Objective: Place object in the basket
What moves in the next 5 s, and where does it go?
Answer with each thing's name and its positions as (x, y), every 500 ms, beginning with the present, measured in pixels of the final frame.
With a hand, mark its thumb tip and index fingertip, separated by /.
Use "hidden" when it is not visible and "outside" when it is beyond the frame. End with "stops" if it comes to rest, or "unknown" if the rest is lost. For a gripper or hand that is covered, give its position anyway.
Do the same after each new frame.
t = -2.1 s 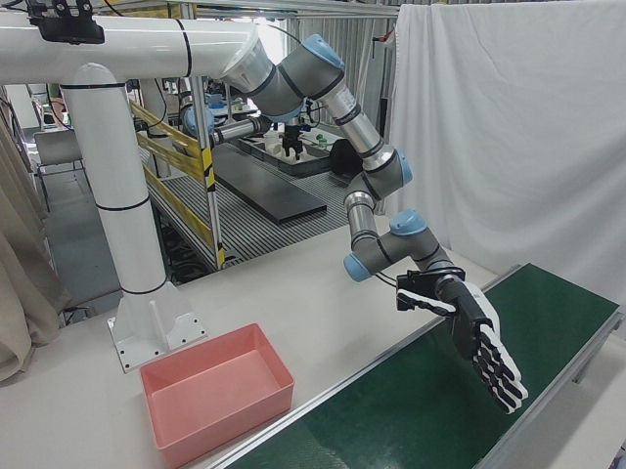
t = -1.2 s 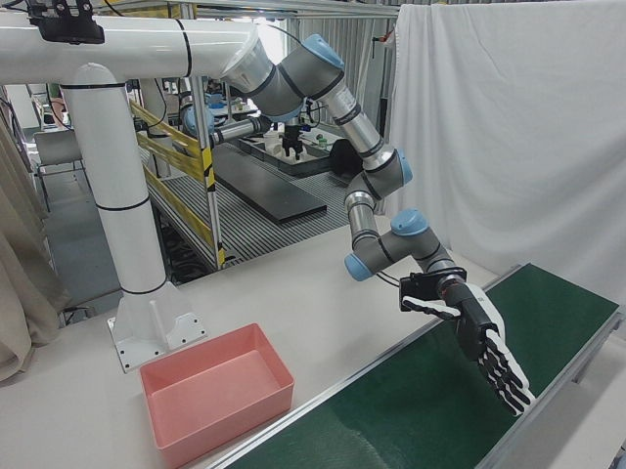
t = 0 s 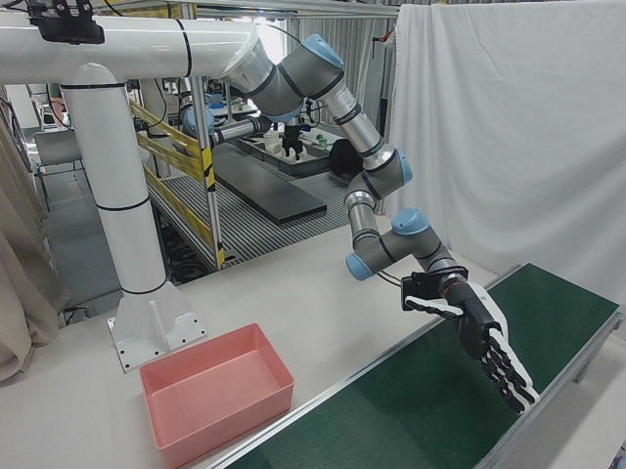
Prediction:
five-fingered robot hand: (407, 299)/(538, 399) (407, 297)/(536, 384) (407, 294)/(536, 379) (406, 294)/(538, 384) (406, 296)/(540, 392) (406, 296)/(538, 387) (406, 297)/(537, 382) (406, 297)/(537, 382) (406, 298)/(540, 390) stops

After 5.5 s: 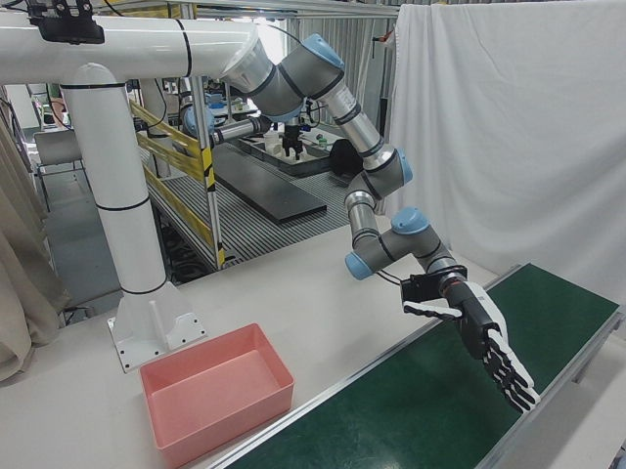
clear plastic bottle with red cap: hidden hidden hidden hidden hidden hidden (289, 461) (298, 458) (317, 452) (336, 443) (355, 434)
five-fingered robot hand: (405, 305)/(533, 385) (407, 309)/(538, 398) (408, 311)/(541, 405) (409, 313)/(542, 406) (407, 313)/(533, 396) (405, 312)/(532, 396) (404, 312)/(531, 396) (396, 317)/(523, 403) (384, 326)/(509, 416) (375, 330)/(496, 425) (365, 334)/(484, 435)

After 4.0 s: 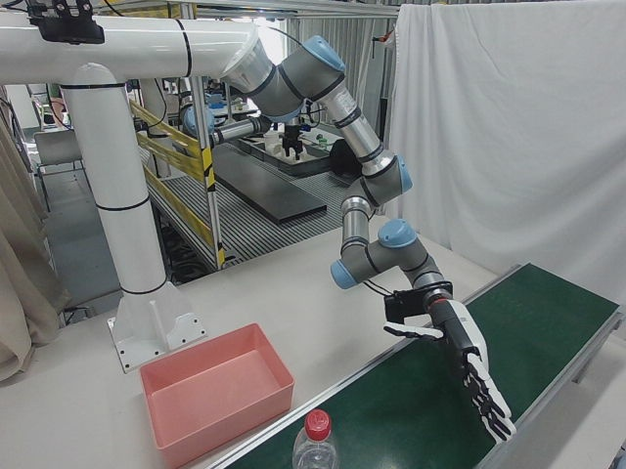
clear plastic bottle with red cap: (316, 452) (335, 443) (354, 435) (372, 425) (388, 413) (397, 404) (404, 395) (382, 377) (333, 352) (290, 348) (248, 349)
five-fingered robot hand: (384, 325)/(510, 415) (375, 330)/(497, 425) (366, 334)/(485, 435) (359, 339)/(477, 445) (357, 345)/(481, 458) (357, 349)/(454, 439) (356, 353)/(418, 411) (330, 342)/(373, 388) (283, 318)/(321, 370) (246, 312)/(272, 365) (212, 310)/(223, 364)

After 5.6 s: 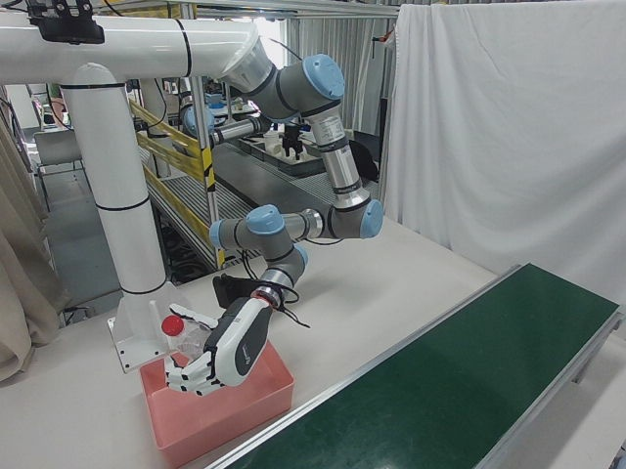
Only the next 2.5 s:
clear plastic bottle with red cap: (199, 350) (214, 361) (226, 373) (236, 385) (243, 381) (250, 377)
five-fingered robot hand: (171, 307)/(166, 362) (185, 294)/(173, 374) (191, 281)/(176, 372) (195, 269)/(179, 365) (195, 266)/(184, 369) (196, 263)/(189, 373)

